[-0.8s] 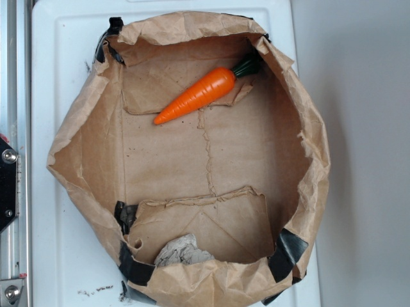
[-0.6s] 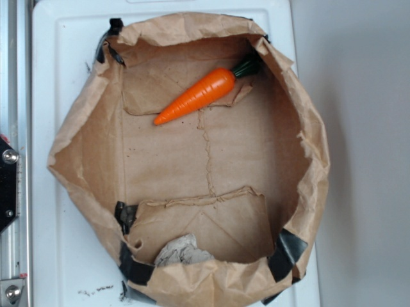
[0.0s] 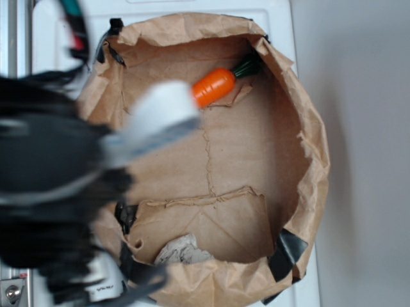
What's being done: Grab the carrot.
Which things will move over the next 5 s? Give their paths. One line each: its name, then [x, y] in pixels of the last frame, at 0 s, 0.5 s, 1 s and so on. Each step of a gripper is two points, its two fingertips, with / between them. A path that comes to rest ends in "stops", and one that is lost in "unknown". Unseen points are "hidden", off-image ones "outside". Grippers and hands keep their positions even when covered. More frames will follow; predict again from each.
orange toy carrot: [206, 90] hidden hidden hidden [206, 90] [210, 93] [215, 95] [222, 97] [222, 96] [218, 96] [216, 98]
black robot gripper: [67, 182]/[80, 240] [196, 130]/[208, 187] [202, 110]/[214, 163] [207, 89]/[220, 139] [213, 77]/[227, 123] [217, 76]/[230, 119] [223, 76]/[234, 116] [230, 79]/[240, 116] [222, 78]/[233, 119] [218, 74]/[233, 113] [219, 75]/[236, 108]

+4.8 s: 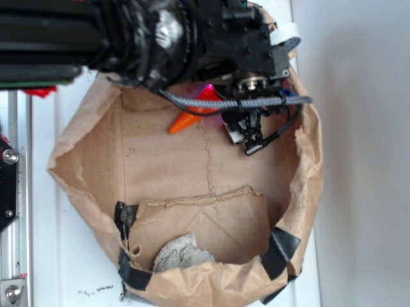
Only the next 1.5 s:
orange toy carrot: [216, 95] [216, 102] [204, 111] [176, 122]
black robot gripper: [219, 70]/[237, 106] [219, 82]/[234, 111] [209, 94]/[221, 120] [184, 104]/[193, 135]

